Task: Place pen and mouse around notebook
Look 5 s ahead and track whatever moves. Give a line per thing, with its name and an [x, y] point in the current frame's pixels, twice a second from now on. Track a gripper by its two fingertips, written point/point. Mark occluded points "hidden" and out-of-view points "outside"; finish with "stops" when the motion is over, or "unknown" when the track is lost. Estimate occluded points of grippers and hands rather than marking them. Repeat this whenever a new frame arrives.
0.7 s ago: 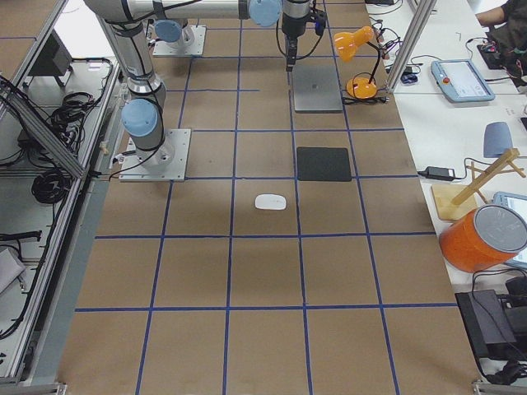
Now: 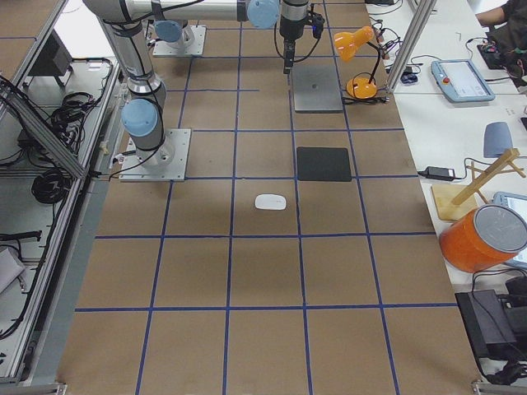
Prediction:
white computer mouse: [270, 202] [270, 202] [270, 202] [270, 202] [270, 202] [270, 202] [270, 201] [278, 194] [294, 177] [311, 161] [315, 159]
pink pen: hidden hidden [266, 14] [266, 14] [266, 14] [266, 12] [267, 11] hidden hidden [270, 54] [267, 72]
right gripper: [287, 74]/[287, 70] [288, 121]/[288, 116] [290, 167]/[290, 162] [284, 191]/[284, 184] [277, 211]/[277, 202] [275, 211]/[275, 200] [275, 210]/[275, 198] [283, 202]/[282, 191] [300, 186]/[299, 175] [317, 169]/[316, 159] [320, 167]/[319, 157]
left gripper: outside outside outside outside [264, 18]/[264, 13] [266, 15]/[266, 10] [267, 13]/[267, 9] outside outside [268, 54]/[273, 54] [266, 71]/[271, 71]

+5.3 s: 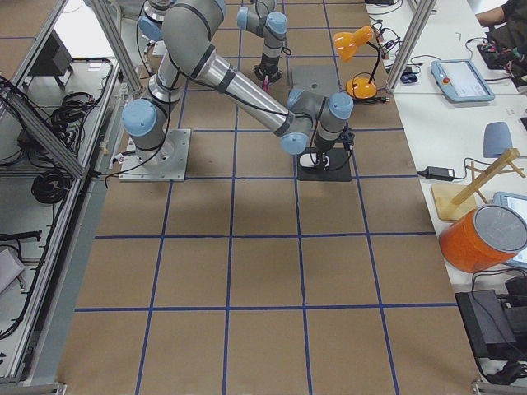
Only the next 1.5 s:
right gripper: [319, 169]/[319, 158] [311, 140]/[310, 132] [302, 111]/[302, 105] [296, 93]/[296, 88]

